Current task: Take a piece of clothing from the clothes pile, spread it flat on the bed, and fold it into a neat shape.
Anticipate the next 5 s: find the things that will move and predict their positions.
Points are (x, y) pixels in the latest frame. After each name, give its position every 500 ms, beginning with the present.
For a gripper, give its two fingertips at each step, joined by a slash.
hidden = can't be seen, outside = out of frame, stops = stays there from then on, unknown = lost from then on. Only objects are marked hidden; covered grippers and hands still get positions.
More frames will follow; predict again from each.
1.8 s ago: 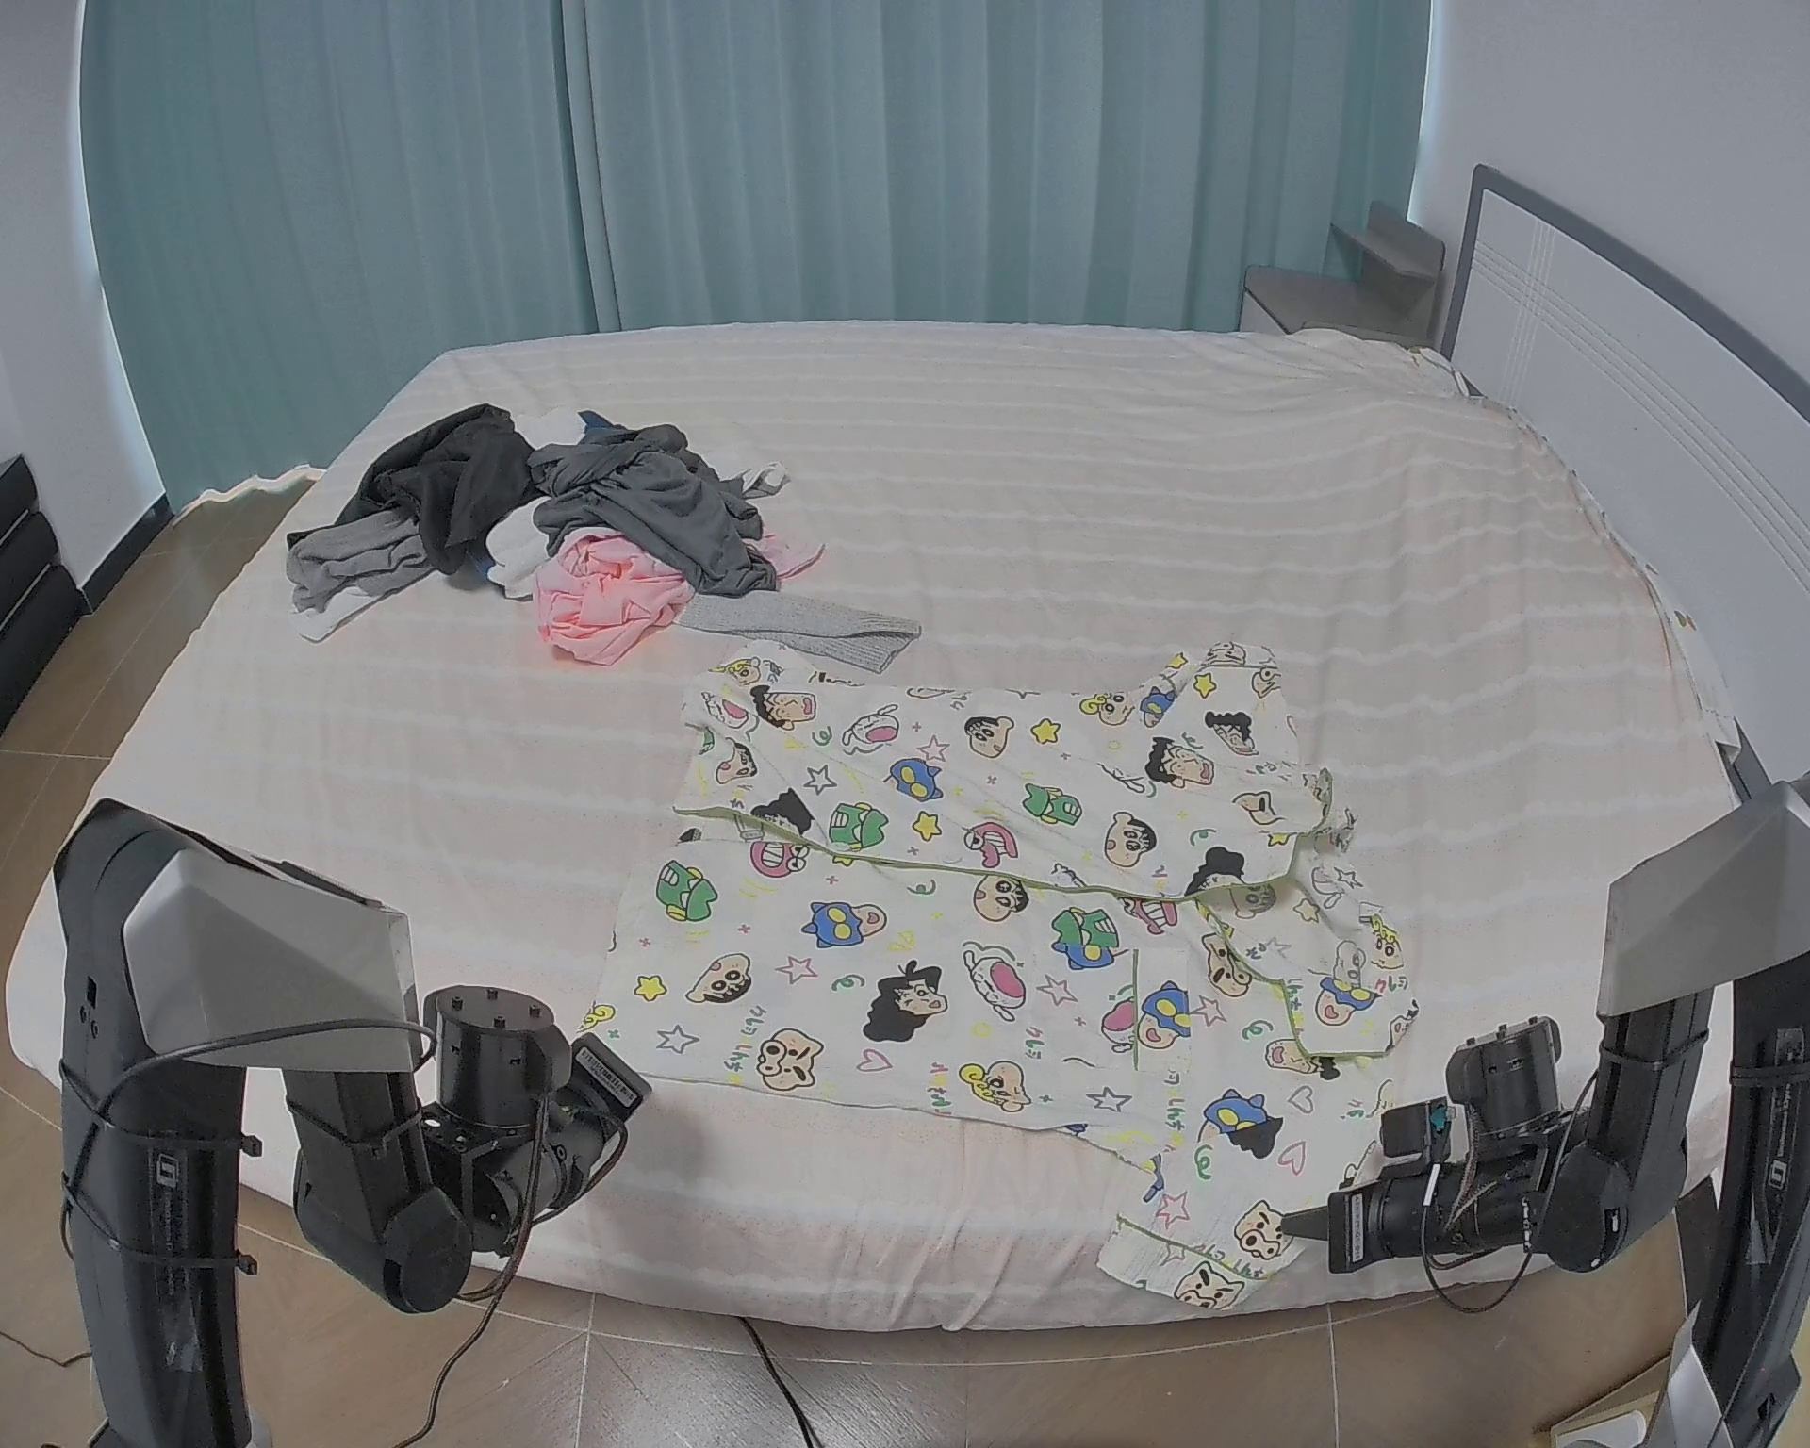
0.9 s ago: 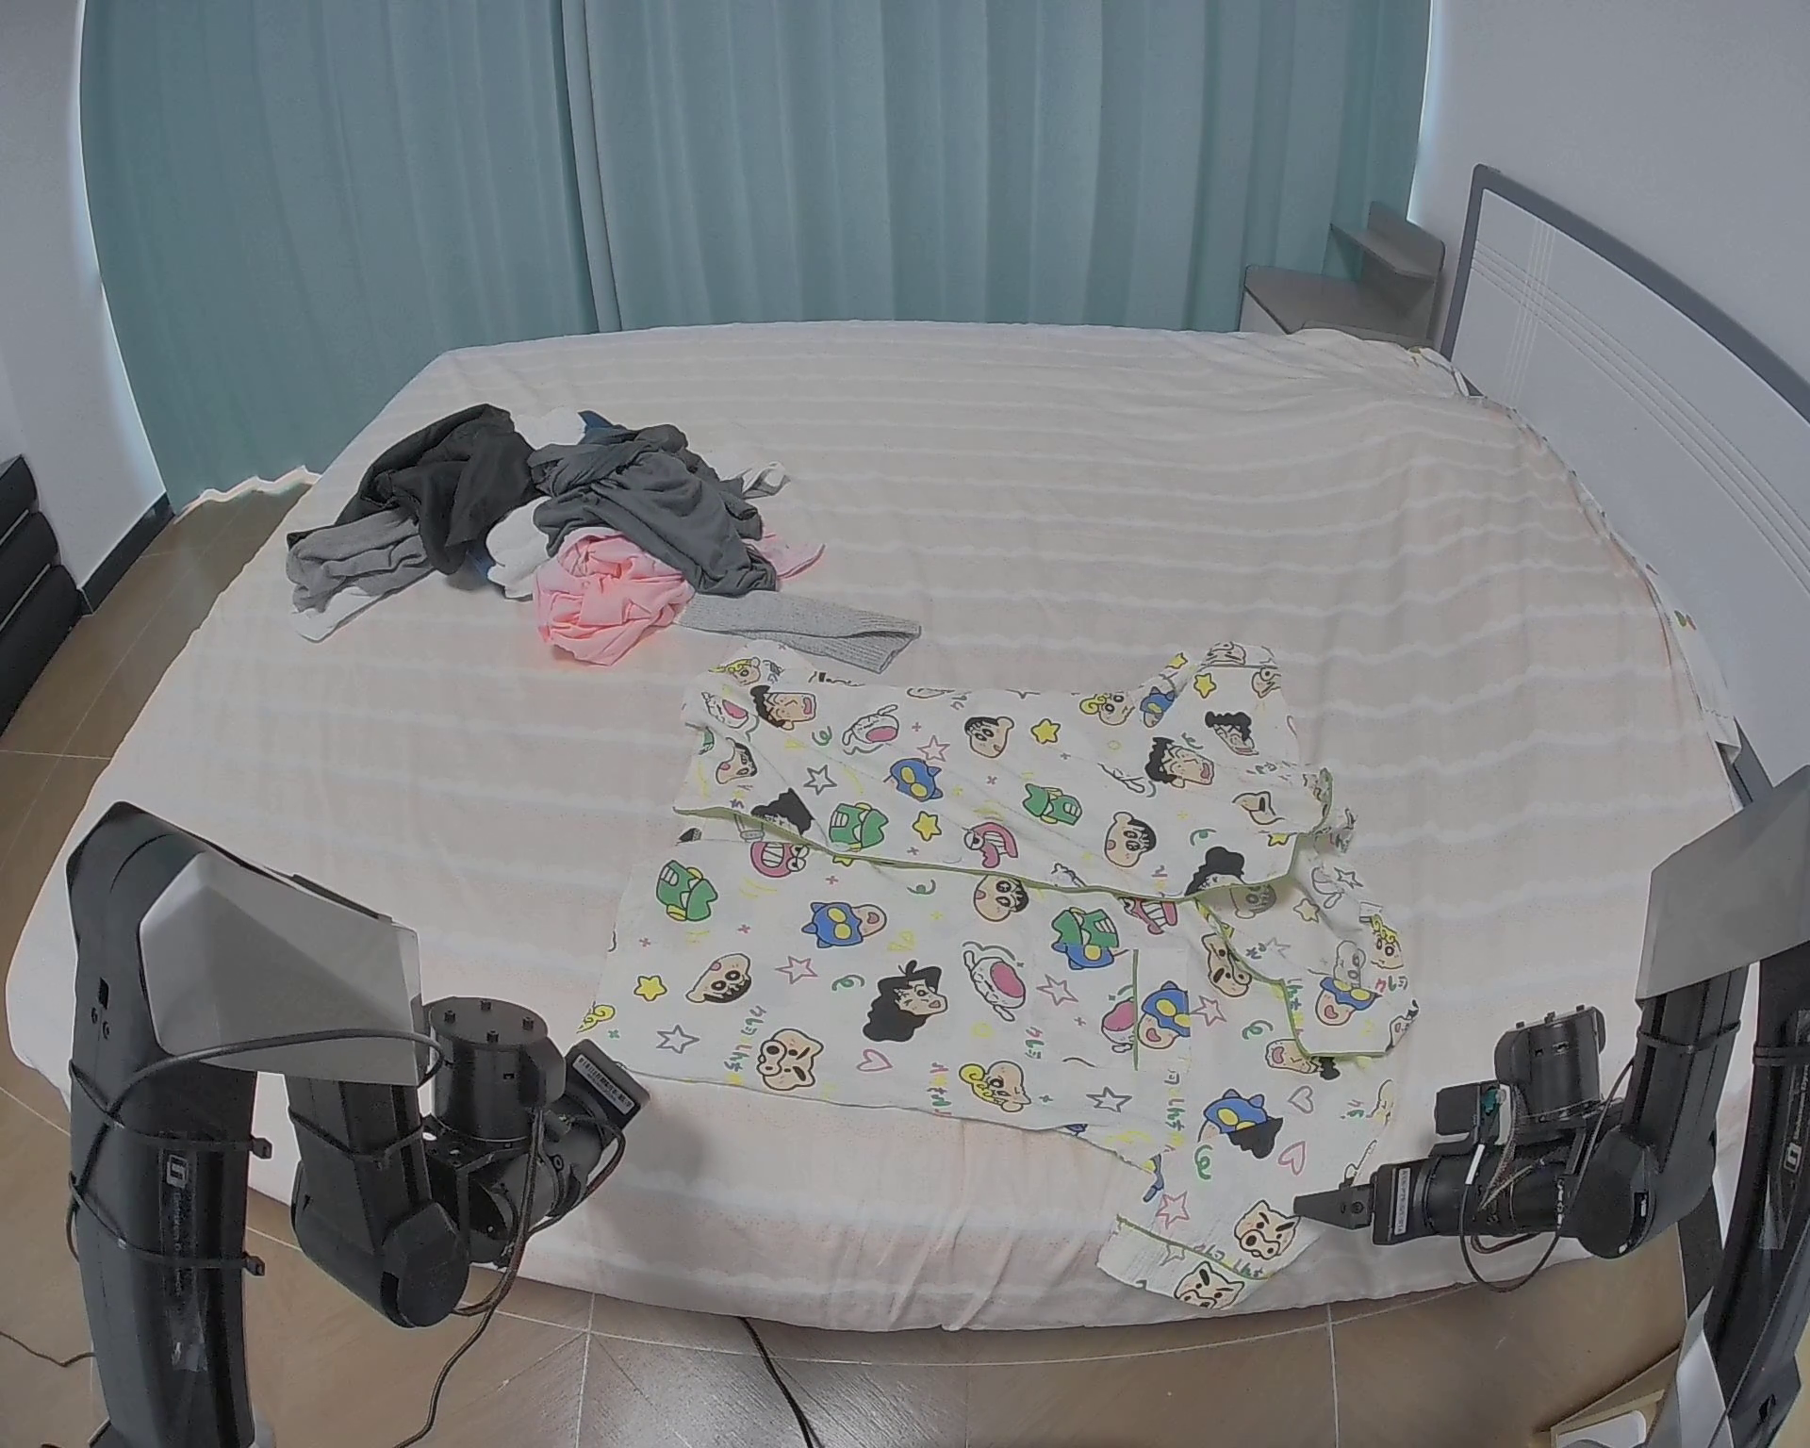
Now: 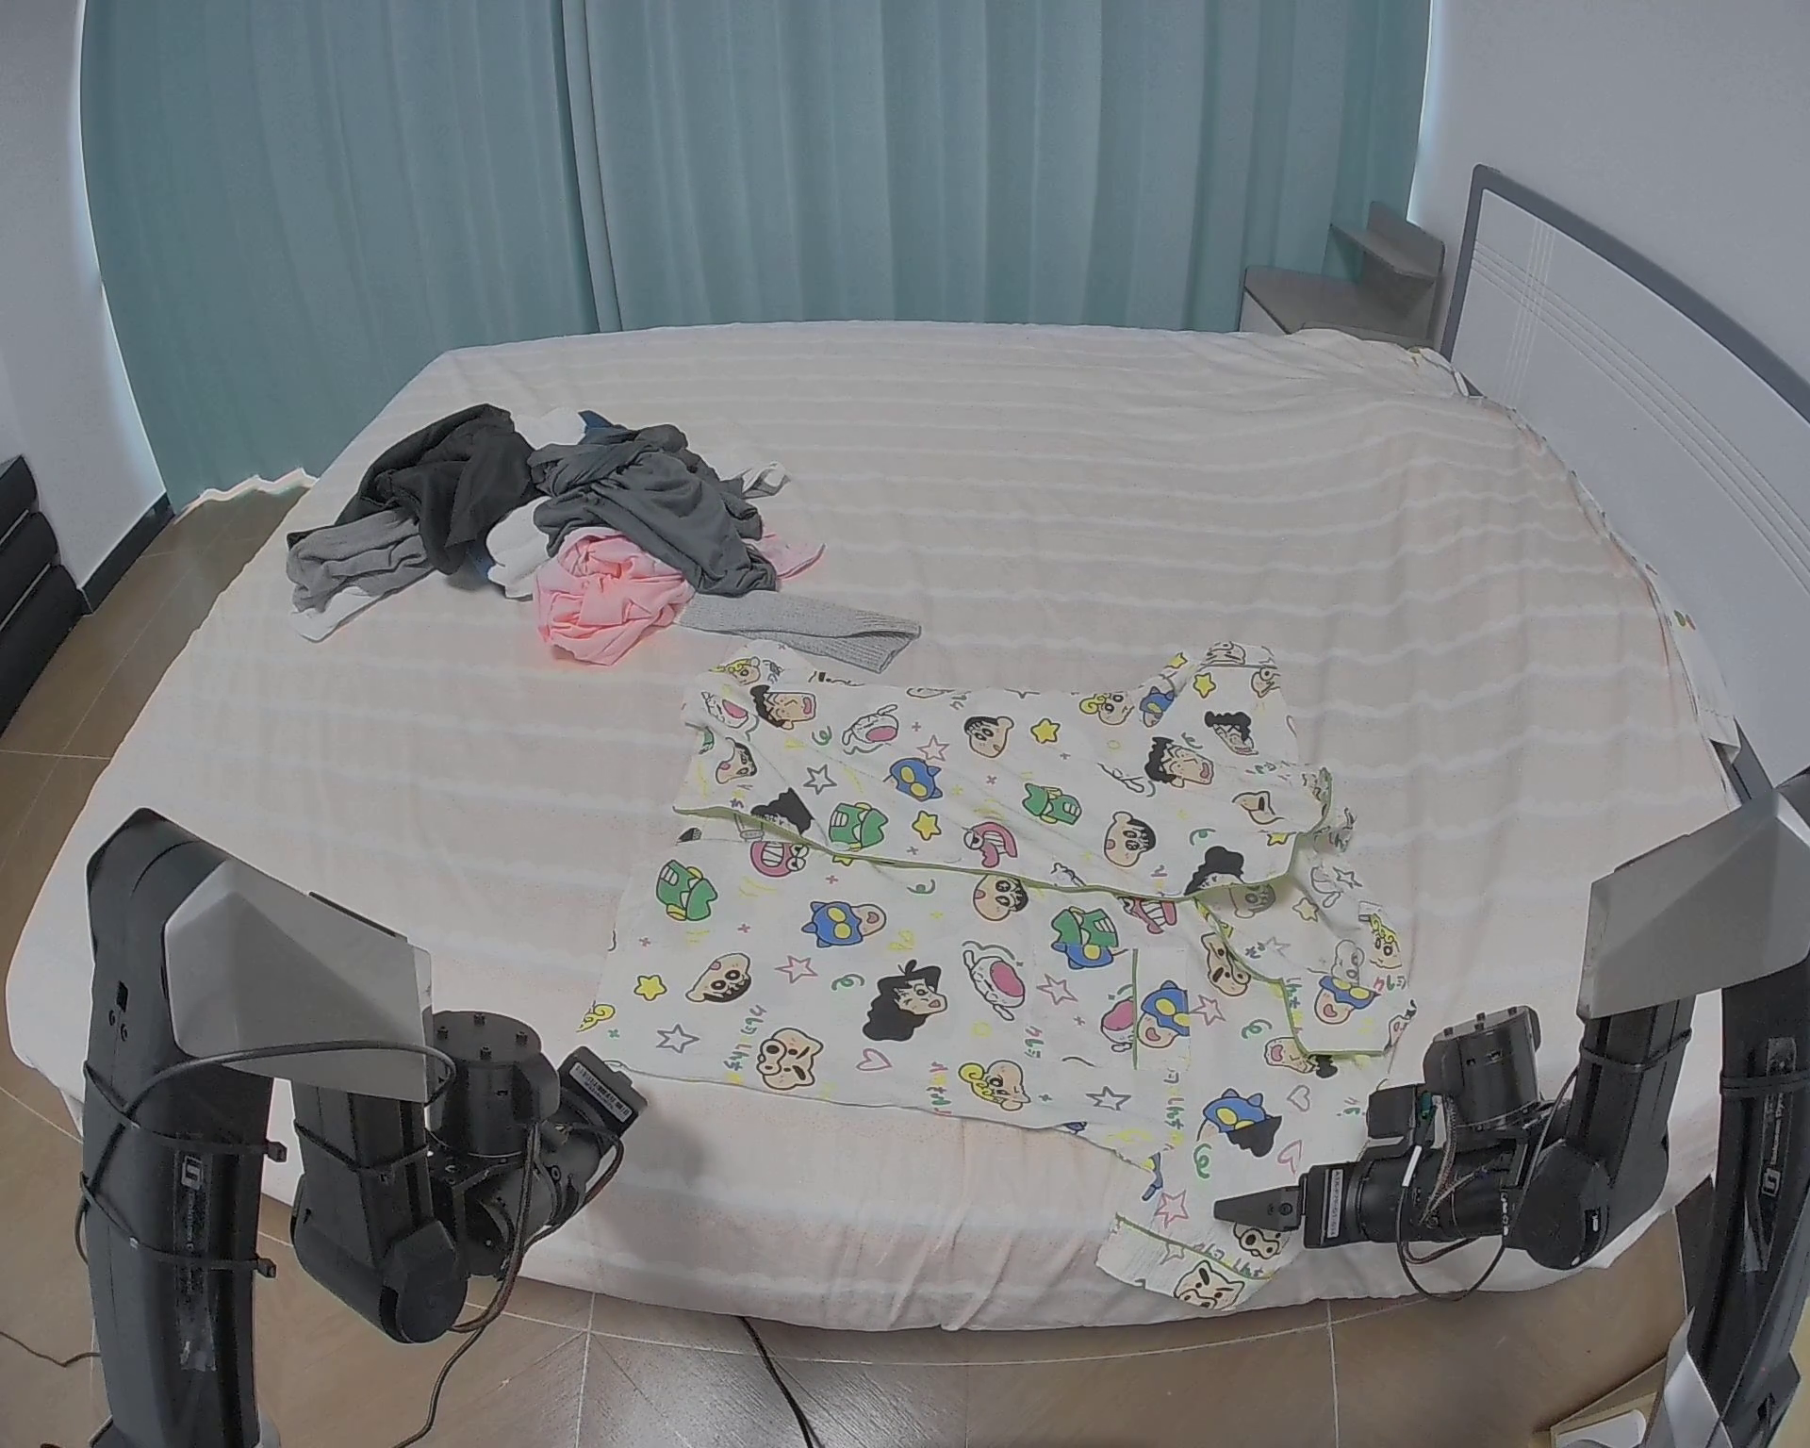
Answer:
robot's left gripper: (616, 1078)/(619, 1074) (618, 1083)/(621, 1079) (617, 1083)/(620, 1079) (617, 1084)/(620, 1080) (607, 1081)/(610, 1077) (595, 1061)/(599, 1056) (597, 1053)/(617, 1027) (573, 1071)/(647, 989) (588, 1044)/(661, 962) (586, 1029)/(663, 949) (623, 1024)/(680, 969)
robot's right gripper: (1214, 1192)/(1306, 1181) (1210, 1188)/(1302, 1182) (1210, 1187)/(1303, 1184) (1234, 1189)/(1263, 1187) (1261, 1202)/(1266, 1201) (1274, 1206)/(1280, 1206) (1281, 1211)/(1286, 1210) (1282, 1204)/(1287, 1204) (1281, 1196)/(1286, 1195) stops

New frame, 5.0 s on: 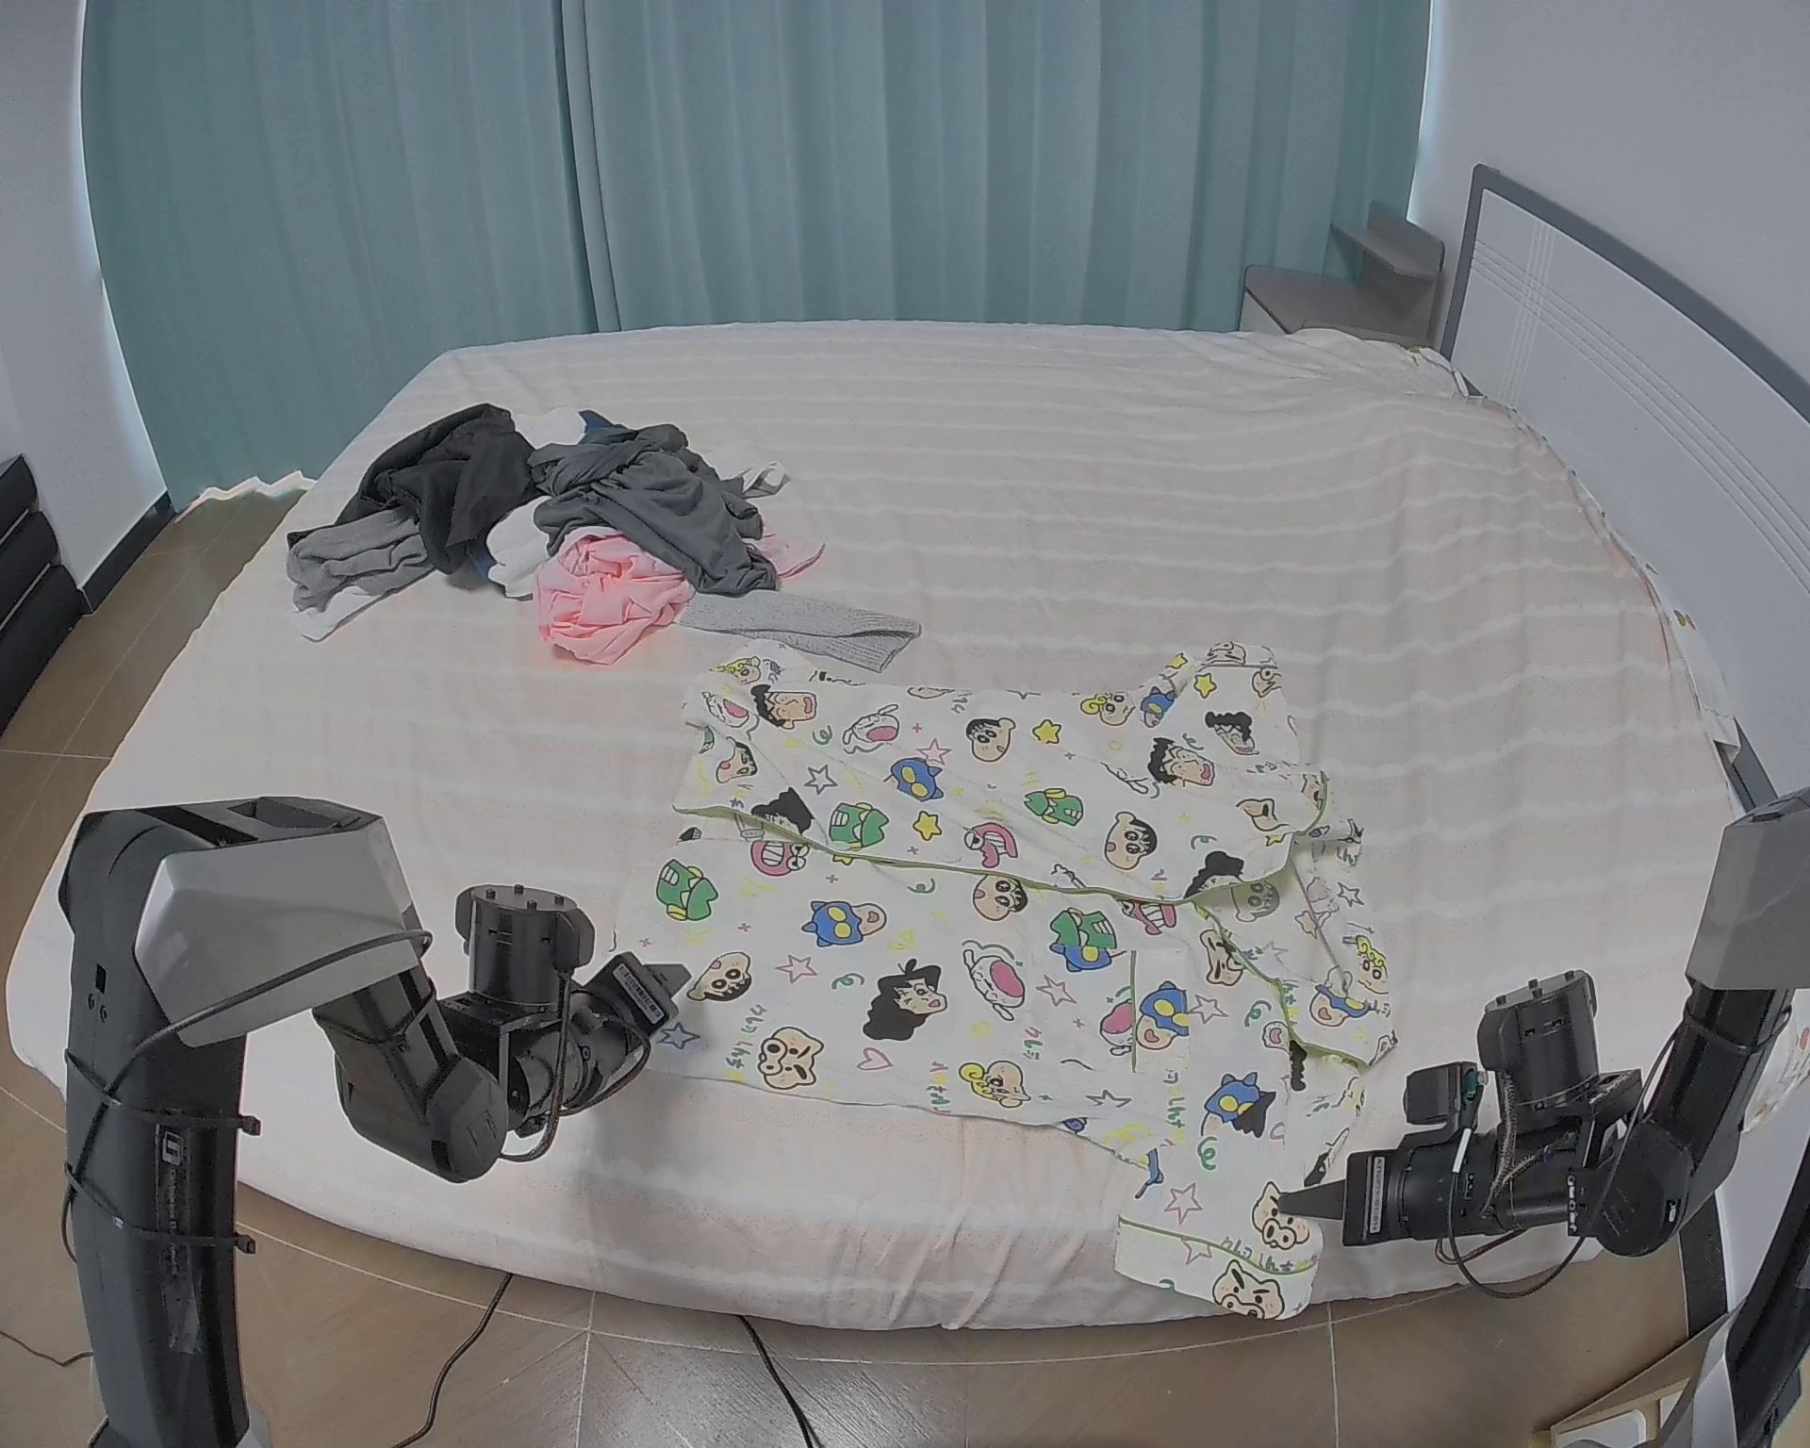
white cartoon-print pajama shirt: (1027, 936) (1024, 936) (1010, 945) (1001, 947) (1001, 947) (1001, 947) (998, 952) stops
robot's left gripper: (623, 1024)/(680, 969) (644, 1031)/(649, 1027) (609, 1068)/(613, 1064) (602, 1100)/(607, 1096) (600, 1104)/(605, 1100) (597, 1083)/(601, 1079) (594, 1087)/(598, 1083) (589, 1115)/(594, 1111) (595, 1164)/(600, 1160) (587, 1165)/(592, 1161) (591, 1080)/(595, 1077)
robot's right gripper: (1280, 1187)/(1285, 1187) (1283, 1194)/(1289, 1194) (1301, 1224)/(1306, 1223) (1293, 1213)/(1298, 1213) (1264, 1190)/(1353, 1192) (1211, 1191)/(1304, 1187) (1158, 1199)/(1251, 1190) (1236, 1191)/(1240, 1191) (1255, 1225)/(1260, 1224) (1261, 1211)/(1265, 1210) (1269, 1144)/(1272, 1144)

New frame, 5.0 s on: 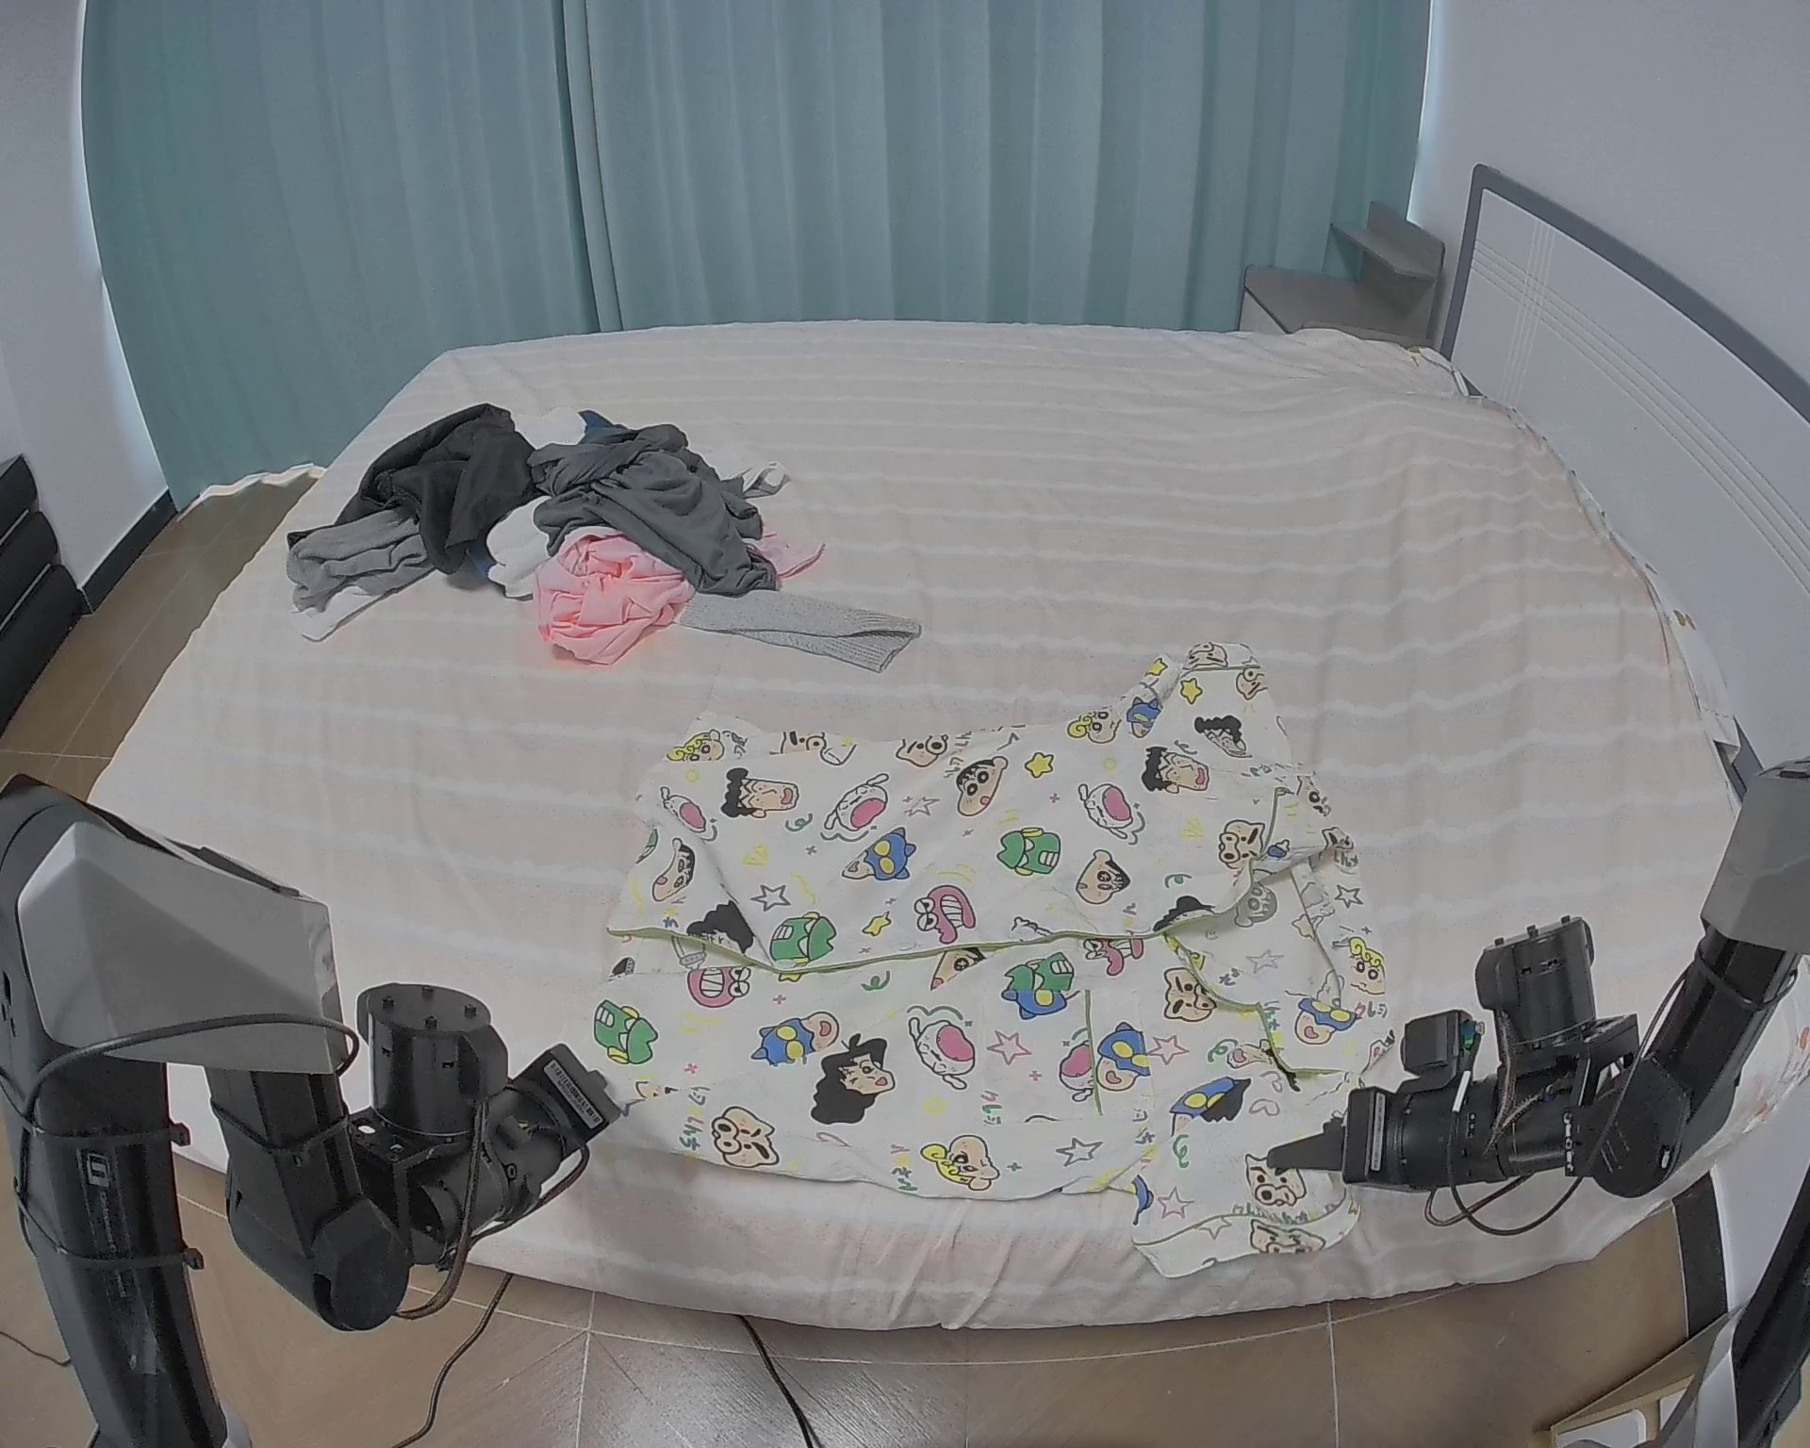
white cartoon-print pajama shirt: (998, 964) (1006, 932) (1014, 900) (1015, 887) stops
robot's left gripper: (591, 1080)/(595, 1077) (613, 994)/(617, 990) (633, 935)/(637, 931) (651, 886)/(655, 882) (669, 866)/(673, 862) (674, 852)/(679, 847) (683, 875)/(688, 871) (637, 918)/(719, 838) (612, 879)/(695, 793) (575, 984)/(655, 883) (552, 1041)/(596, 924)
robot's right gripper: (1269, 1144)/(1272, 1144) (1287, 1023)/(1290, 1025) (1304, 940)/(1308, 942) (1305, 889)/(1308, 892) (1309, 878)/(1311, 881) (1334, 883)/(1337, 886) (1338, 893)/(1341, 895) (1313, 863)/(1375, 923) (1368, 847)/(1431, 910) (1362, 858)/(1423, 937) (1245, 947)/(1333, 1020)

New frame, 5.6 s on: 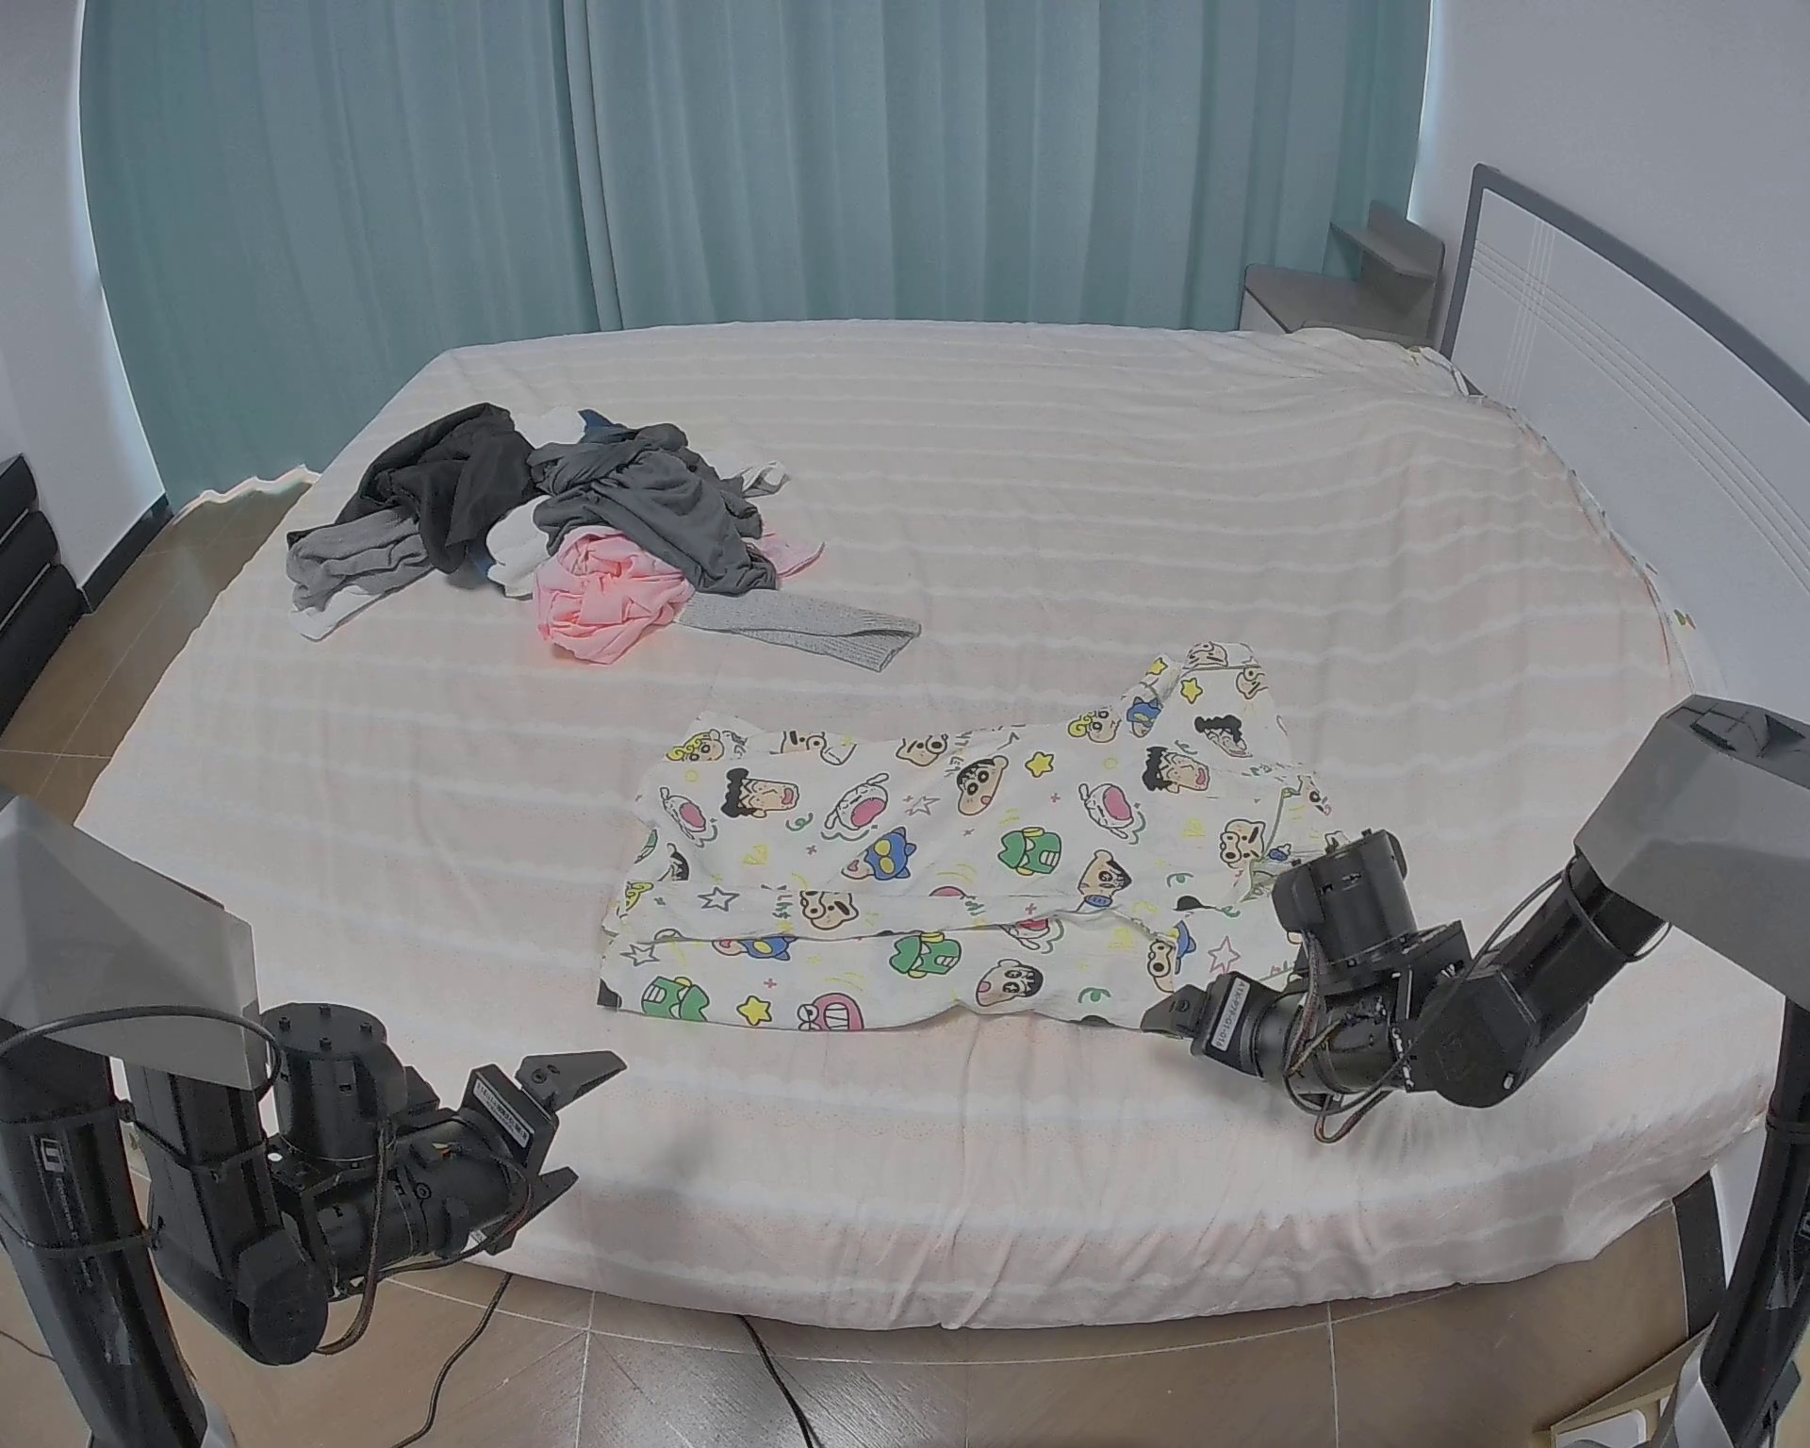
robot's right gripper: (1147, 1006)/(1257, 1060) (1139, 972)/(1249, 1025) (1144, 989)/(1256, 1037) (1146, 975)/(1249, 1021) (1202, 996)/(1207, 999) (1197, 957)/(1202, 960) (1194, 989)/(1200, 991) (1172, 1002)/(1212, 1020) (1211, 960)/(1321, 1017) (1286, 866)/(1384, 929) (1264, 889)/(1359, 951)

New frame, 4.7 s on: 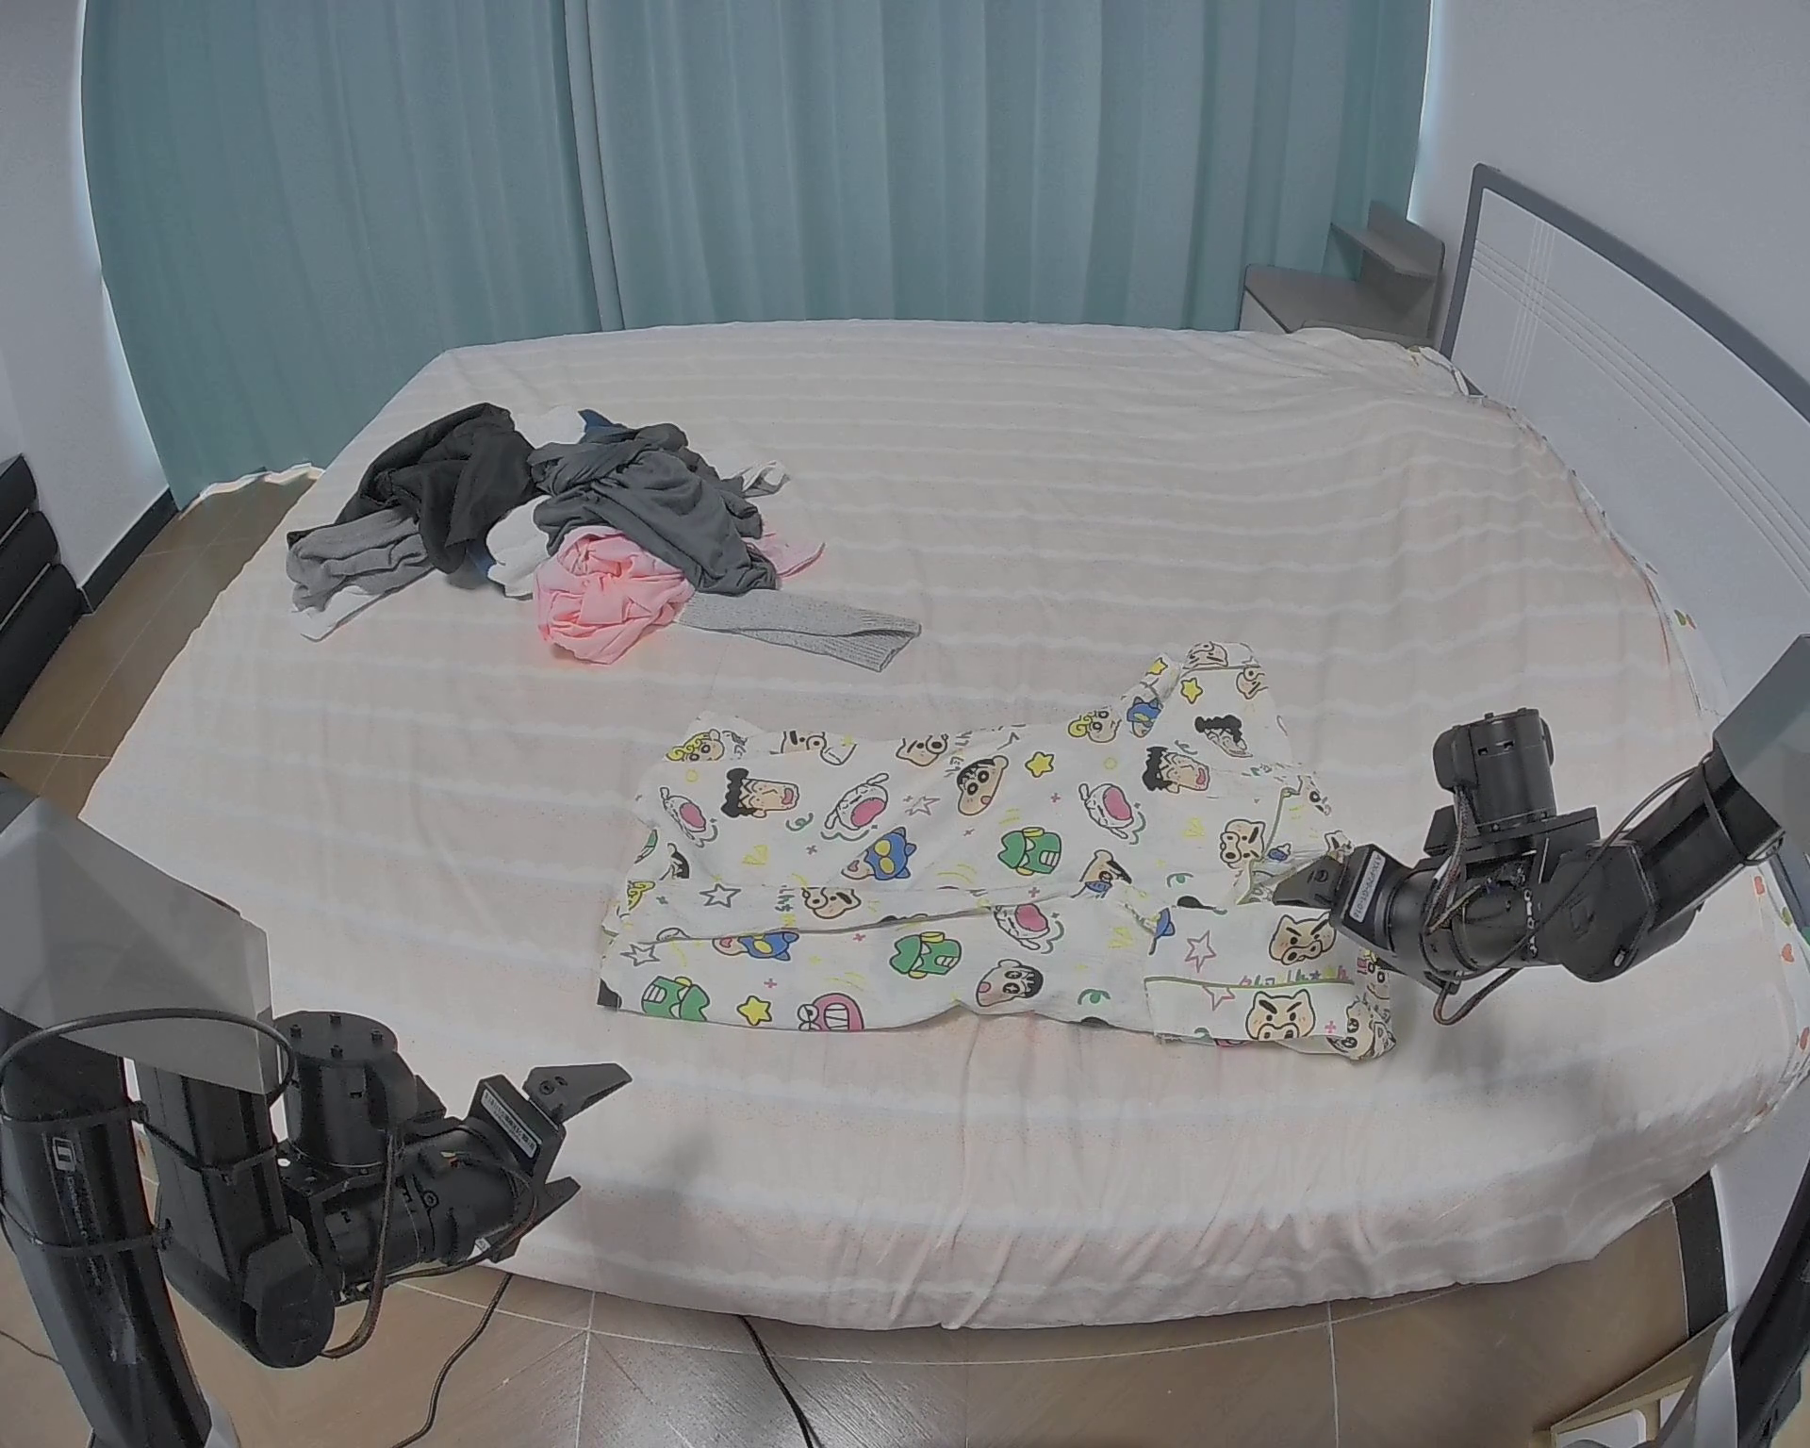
robot's left gripper: (571, 1177)/(617, 1073) (571, 1177)/(617, 1073) (571, 1177)/(617, 1074) (571, 1177)/(617, 1073) (571, 1177)/(617, 1073) (571, 1177)/(617, 1074) (572, 1178)/(618, 1075) (572, 1180)/(619, 1077) (557, 1155)/(604, 1051) (567, 1091)/(612, 984) (580, 1041)/(632, 942)
robot's right gripper: (1277, 880)/(1374, 942) (1258, 895)/(1353, 956) (1311, 939)/(1315, 941) (1340, 944)/(1344, 947) (1314, 928)/(1384, 972) (1302, 864)/(1395, 932) (1231, 920)/(1329, 982) (1215, 950)/(1311, 1006) (1247, 935)/(1345, 995) (1339, 951)/(1433, 1014) (1364, 976)/(1453, 1037)

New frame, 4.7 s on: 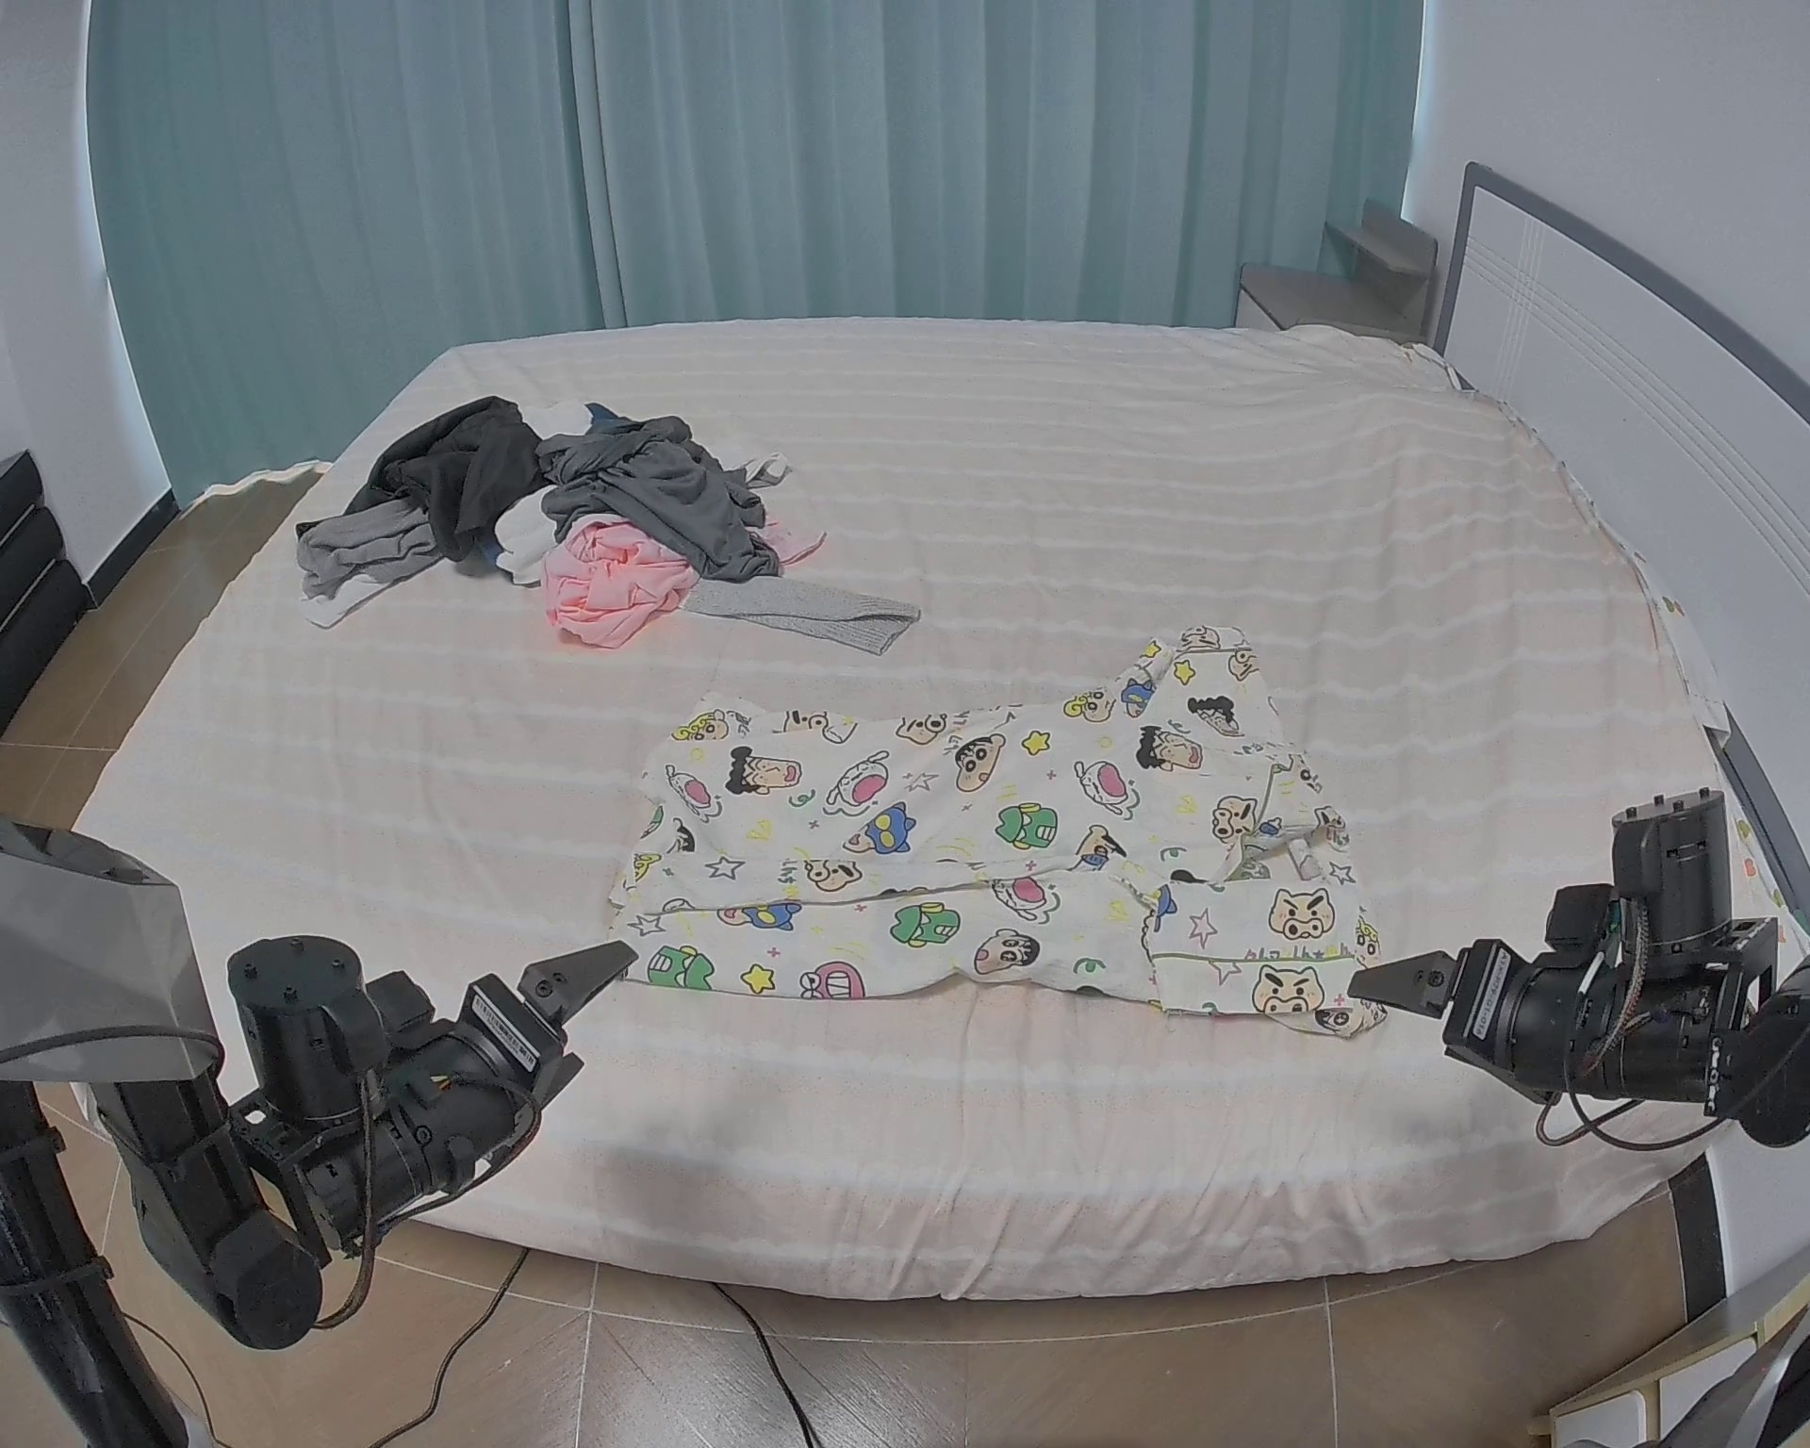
white cartoon-print pajama shirt: (1010, 851) (1015, 899) (1018, 976) (1021, 1009) (1024, 1035) stops
robot's left gripper: (571, 1055)/(619, 952) (587, 1038)/(643, 942) (600, 1032)/(661, 942) (577, 1109)/(677, 1059) (620, 1088)/(731, 1034) (624, 1078)/(744, 1024) (646, 1067)/(770, 1006) (720, 1094)/(841, 1030) (737, 1110)/(855, 1049) (748, 1126)/(869, 1062) (755, 1120)/(874, 1058)
robot's right gripper: (1355, 966)/(1447, 1028) (1368, 984)/(1457, 1045) (1373, 1007)/(1460, 1065) (1374, 1022)/(1461, 1078) (1375, 1029)/(1462, 1084) (1374, 1029)/(1461, 1084) (1375, 1035)/(1462, 1090) (1375, 1039)/(1461, 1094) (1371, 1051)/(1457, 1104) stops

